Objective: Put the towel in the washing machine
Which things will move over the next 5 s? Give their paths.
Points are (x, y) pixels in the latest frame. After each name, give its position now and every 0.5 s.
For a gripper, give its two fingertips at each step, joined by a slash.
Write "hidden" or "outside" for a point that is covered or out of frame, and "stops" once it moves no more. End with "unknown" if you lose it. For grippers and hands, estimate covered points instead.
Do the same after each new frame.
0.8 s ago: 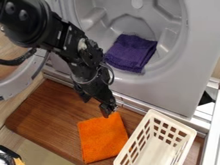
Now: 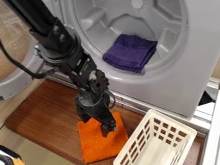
orange towel: (102, 137) (102, 135) (102, 135) (101, 123) (105, 105) (114, 76) (124, 48) (127, 49) (130, 49) (128, 50) (127, 49)
black robot gripper: (85, 123)/(105, 137) (90, 131)/(103, 140) (93, 136)/(99, 142) (92, 123)/(98, 127) (95, 104)/(101, 107) (103, 76)/(111, 79) (112, 49)/(121, 52) (114, 49)/(130, 54) (115, 50)/(139, 55) (110, 49)/(132, 55) (95, 48)/(119, 55)

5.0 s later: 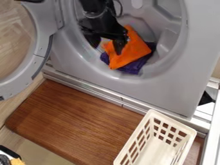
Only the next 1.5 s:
black robot gripper: (95, 48)/(119, 55) (84, 75)/(107, 87) (81, 81)/(104, 94) (81, 81)/(103, 94)

